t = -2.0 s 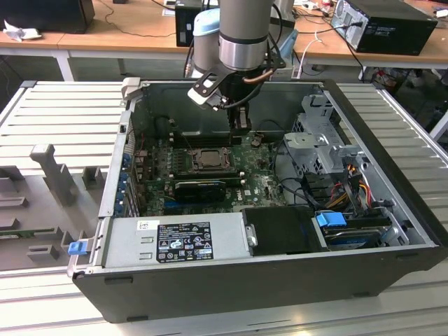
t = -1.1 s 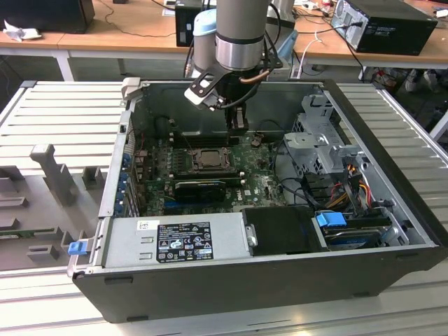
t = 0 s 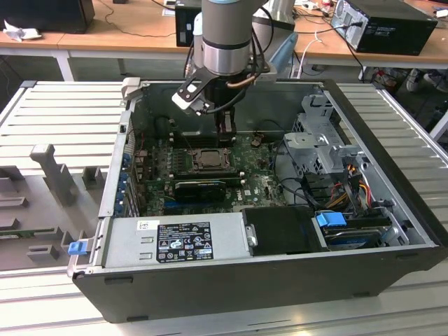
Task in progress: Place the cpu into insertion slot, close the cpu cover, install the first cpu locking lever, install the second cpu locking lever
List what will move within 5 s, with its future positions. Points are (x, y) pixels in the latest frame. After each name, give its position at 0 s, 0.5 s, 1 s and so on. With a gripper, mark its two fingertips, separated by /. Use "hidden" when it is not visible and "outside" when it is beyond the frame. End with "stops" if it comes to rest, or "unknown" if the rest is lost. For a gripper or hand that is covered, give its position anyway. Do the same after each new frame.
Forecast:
gripper: (223, 149)/(223, 149) (218, 149)/(218, 149) (213, 149)/(213, 149) (211, 149)/(211, 149) (210, 149)/(210, 149) (210, 142)/(210, 142) (211, 135)/(211, 135) stops

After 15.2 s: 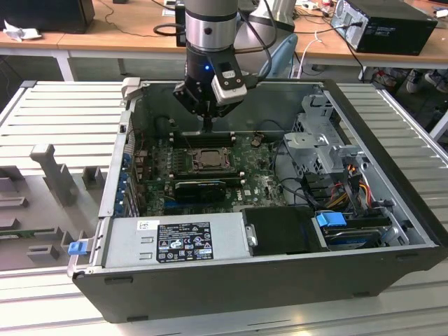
gripper: (208, 132)/(207, 132) (207, 132)/(207, 132) (207, 132)/(207, 132) (206, 132)/(206, 132) (198, 132)/(198, 132) (189, 134)/(188, 134) (179, 138)/(179, 138) (175, 140)/(175, 140) (174, 139)/(173, 139) (174, 136)/(174, 136) (180, 134)/(180, 134)

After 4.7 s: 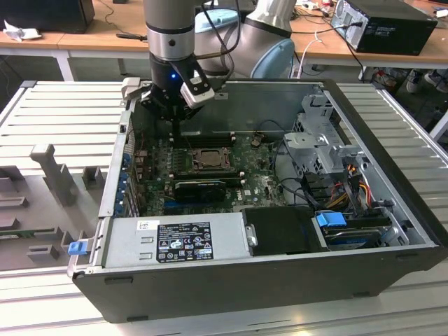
metal CPU locking lever: (186, 137) (195, 139) (204, 141) (206, 142) (206, 142) (206, 142) (206, 142) (207, 143) stops
gripper: (176, 135)/(176, 135) (184, 134)/(183, 134) (193, 134)/(193, 134) (203, 134)/(203, 134) (207, 132)/(206, 132) (207, 136)/(206, 136) (210, 139)/(210, 139) (213, 139)/(212, 139) (214, 140)/(214, 140) stops

